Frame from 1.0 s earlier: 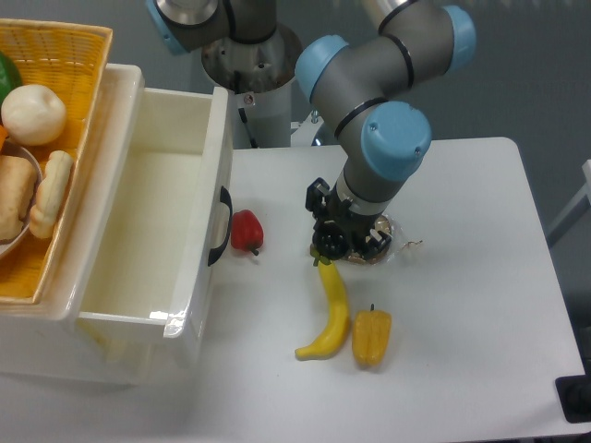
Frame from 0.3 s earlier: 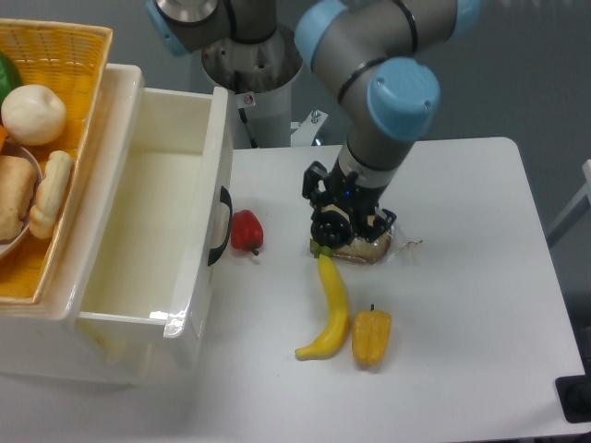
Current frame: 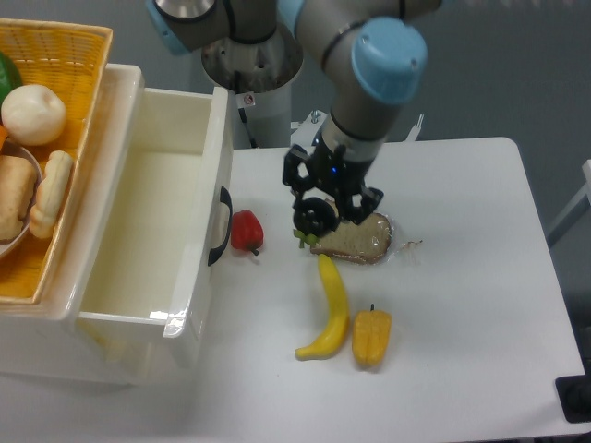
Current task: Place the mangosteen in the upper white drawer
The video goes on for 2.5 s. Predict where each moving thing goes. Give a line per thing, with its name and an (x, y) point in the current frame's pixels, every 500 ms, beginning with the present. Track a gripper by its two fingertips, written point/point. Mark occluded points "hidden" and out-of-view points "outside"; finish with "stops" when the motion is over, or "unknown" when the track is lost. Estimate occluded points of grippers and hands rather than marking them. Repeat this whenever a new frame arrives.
dark mangosteen: (314, 218) (272, 176) (211, 145) (170, 148) (164, 152) (151, 202)
gripper: (327, 223)/(310, 213) (284, 185)/(265, 175) (220, 149)/(198, 138) (183, 155)/(161, 141) (184, 163)/(152, 142) (197, 165)/(143, 130)

